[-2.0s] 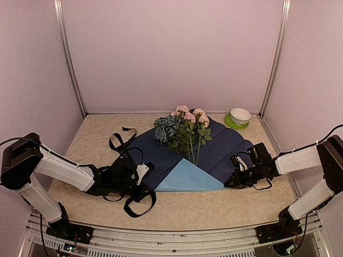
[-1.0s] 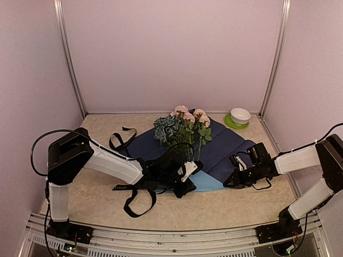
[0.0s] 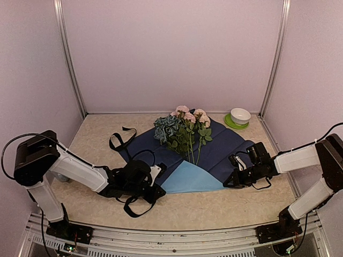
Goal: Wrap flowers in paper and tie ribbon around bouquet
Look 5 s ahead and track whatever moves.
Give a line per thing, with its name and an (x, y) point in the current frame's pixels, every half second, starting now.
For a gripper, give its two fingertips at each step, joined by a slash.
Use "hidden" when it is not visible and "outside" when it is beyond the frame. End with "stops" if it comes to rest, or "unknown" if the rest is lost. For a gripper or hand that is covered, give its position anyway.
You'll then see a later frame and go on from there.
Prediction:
robot's left gripper: (162, 192)/(164, 194) (146, 191)/(149, 192) (190, 169)/(195, 172) (198, 175)/(203, 179) (199, 175)/(204, 179) (199, 175)/(203, 178) (198, 174)/(202, 178) stops
robot's right gripper: (224, 185)/(224, 185) (225, 185)/(225, 185) (225, 184)/(225, 184) (228, 178)/(233, 178) (228, 177)/(238, 177) (216, 186)/(218, 186) (229, 186)/(230, 186) (227, 184)/(237, 182) (224, 185)/(237, 184) (220, 184)/(230, 184) (217, 178)/(228, 179)

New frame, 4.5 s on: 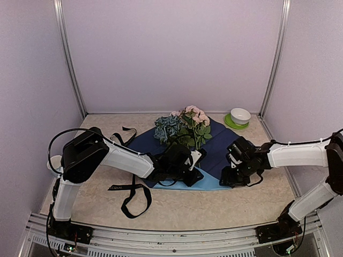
navy and light blue wrapping paper: (189, 154) (189, 153) (188, 153) (188, 153) (188, 153) (186, 151) (184, 149) (177, 151) (171, 152) stops
robot's left gripper: (198, 174)/(202, 177) (196, 173)/(200, 176) (196, 173)/(200, 176) (196, 173)/(200, 176) (196, 173)/(200, 176) (196, 172)/(200, 176) (197, 171)/(201, 174) (194, 170)/(198, 173) (186, 169)/(191, 171) (173, 125)/(185, 128) (179, 130)/(195, 133)
robot's right gripper: (220, 183)/(230, 183) (218, 180)/(229, 181) (223, 184)/(231, 190) (224, 185)/(227, 187) (227, 185)/(227, 185) (221, 169)/(221, 169) (211, 167)/(211, 167) (196, 171)/(196, 171) (191, 172)/(191, 172) (189, 176)/(189, 176) (187, 176)/(187, 176)

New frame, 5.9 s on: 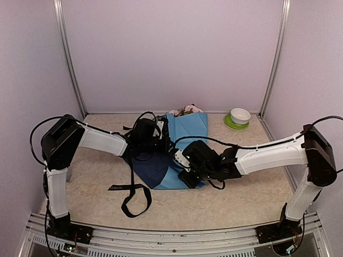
navy and light blue wrapping paper: (169, 151) (169, 151) (169, 150) (169, 151) (169, 151) (169, 151) (169, 152) (169, 154) (170, 164) (170, 168) (170, 168)
pink roses with stems: (186, 128) (186, 128) (186, 128) (186, 128) (186, 128) (185, 128) (186, 129) (186, 131) (186, 138) (187, 141) (187, 141)
blue hydrangea: (163, 127) (163, 127) (163, 127) (163, 127) (163, 127) (163, 127) (163, 128) (163, 129) (163, 136) (164, 139) (164, 139)
robot's left gripper: (173, 145)/(173, 145) (172, 150)/(172, 150) (172, 150)/(172, 150) (173, 150)/(173, 150) (172, 151)/(172, 151) (171, 153)/(171, 153) (171, 153)/(171, 153) (171, 155)/(171, 155) (174, 169)/(174, 169) (157, 153)/(165, 154) (196, 156)/(204, 161)
robot's right gripper: (179, 178)/(187, 169) (188, 166)/(193, 162) (199, 189)/(202, 187) (204, 177)/(213, 177) (202, 185)/(205, 187) (202, 184)/(206, 187) (201, 178)/(205, 183) (202, 186)/(202, 186) (207, 199)/(207, 199) (208, 203)/(208, 203) (207, 203)/(207, 203)

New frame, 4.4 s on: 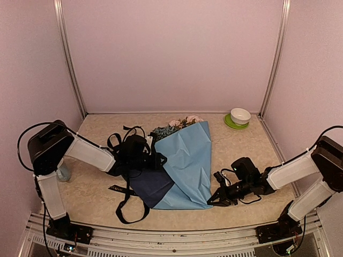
robot's left gripper: (158, 159)/(166, 160) (189, 148)/(199, 154) (198, 189)/(202, 193) (195, 190)/(198, 193) (193, 190)/(197, 194) stops
robot's right gripper: (208, 203)/(208, 203) (207, 203)/(207, 203) (207, 203)/(207, 203) (210, 181)/(216, 184) (204, 173)/(208, 176) (204, 172)/(204, 172) (207, 164)/(210, 166) (202, 185)/(203, 184) (214, 189)/(214, 189) (201, 200)/(201, 200) (201, 203)/(201, 203)

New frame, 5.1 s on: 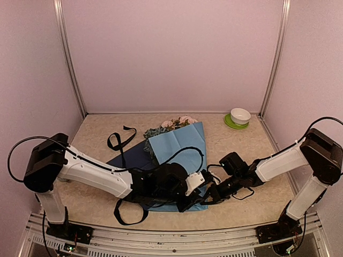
robot's left gripper: (199, 194)/(202, 199) (192, 207)/(193, 210) (177, 212)/(179, 214) (161, 218)/(162, 219) (151, 226)/(152, 227) (164, 208)/(164, 208) (158, 217)/(159, 218) (145, 216)/(147, 217) (131, 203)/(140, 203) (106, 192)/(115, 188) (133, 166)/(142, 164)

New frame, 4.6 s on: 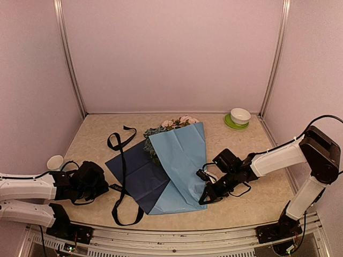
navy and light blue wrapping paper: (165, 170) (165, 170) (165, 170) (165, 169) (166, 168) (167, 167) (178, 163) (179, 163) (178, 162) stops
pink roses with stems: (181, 141) (181, 141) (181, 141) (181, 141) (181, 141) (183, 140) (197, 138) stops
blue hydrangea: (158, 141) (158, 141) (158, 141) (158, 141) (159, 141) (161, 139) (177, 135) stops
robot's left gripper: (100, 188)/(108, 184) (162, 169)/(171, 169) (179, 182)/(187, 183) (179, 183)/(186, 185) (179, 183)/(186, 185) (180, 180)/(186, 182) (191, 177)/(197, 179) (191, 177)/(196, 179) (182, 173)/(189, 175) (153, 173)/(164, 171) (149, 197)/(163, 187)
robot's right gripper: (200, 203)/(200, 203) (200, 203)/(200, 203) (200, 203)/(200, 203) (205, 173)/(214, 174) (202, 176)/(205, 177) (205, 175)/(205, 175) (217, 174)/(217, 174) (213, 164)/(217, 164) (198, 191)/(198, 191) (197, 191)/(197, 191) (195, 190)/(195, 190)

